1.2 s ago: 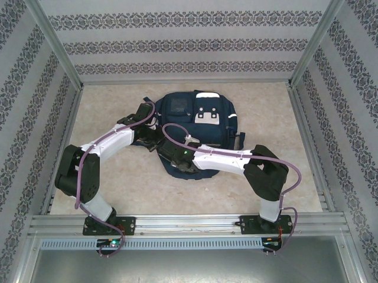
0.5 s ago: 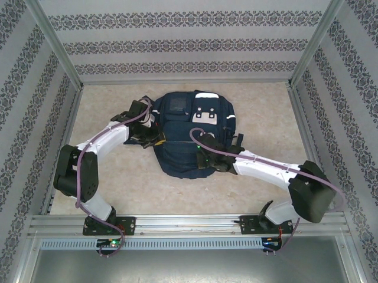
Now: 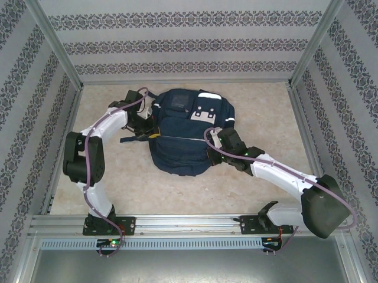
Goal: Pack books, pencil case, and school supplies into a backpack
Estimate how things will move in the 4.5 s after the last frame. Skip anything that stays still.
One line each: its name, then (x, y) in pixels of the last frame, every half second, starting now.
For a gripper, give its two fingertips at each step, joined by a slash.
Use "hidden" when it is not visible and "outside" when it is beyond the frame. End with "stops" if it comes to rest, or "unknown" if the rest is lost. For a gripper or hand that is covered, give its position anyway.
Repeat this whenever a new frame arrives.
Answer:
navy blue backpack: (191, 131) (187, 132) (184, 134) (182, 135) stops
left gripper: (159, 134)/(155, 137) (154, 128)/(138, 139) (152, 139)/(139, 150) (151, 148)/(140, 158) (152, 143)/(141, 154) (137, 133)/(141, 144) (98, 139)/(129, 138) (105, 136)/(135, 137) (105, 134)/(135, 134) (105, 131)/(135, 130)
right gripper: (210, 156)/(211, 151) (183, 164)/(181, 158) (174, 169)/(171, 163) (171, 171)/(168, 165) (192, 164)/(190, 157) (211, 155)/(215, 145) (250, 132)/(278, 131) (248, 141)/(277, 142) (246, 134)/(276, 135) (245, 127)/(274, 129)

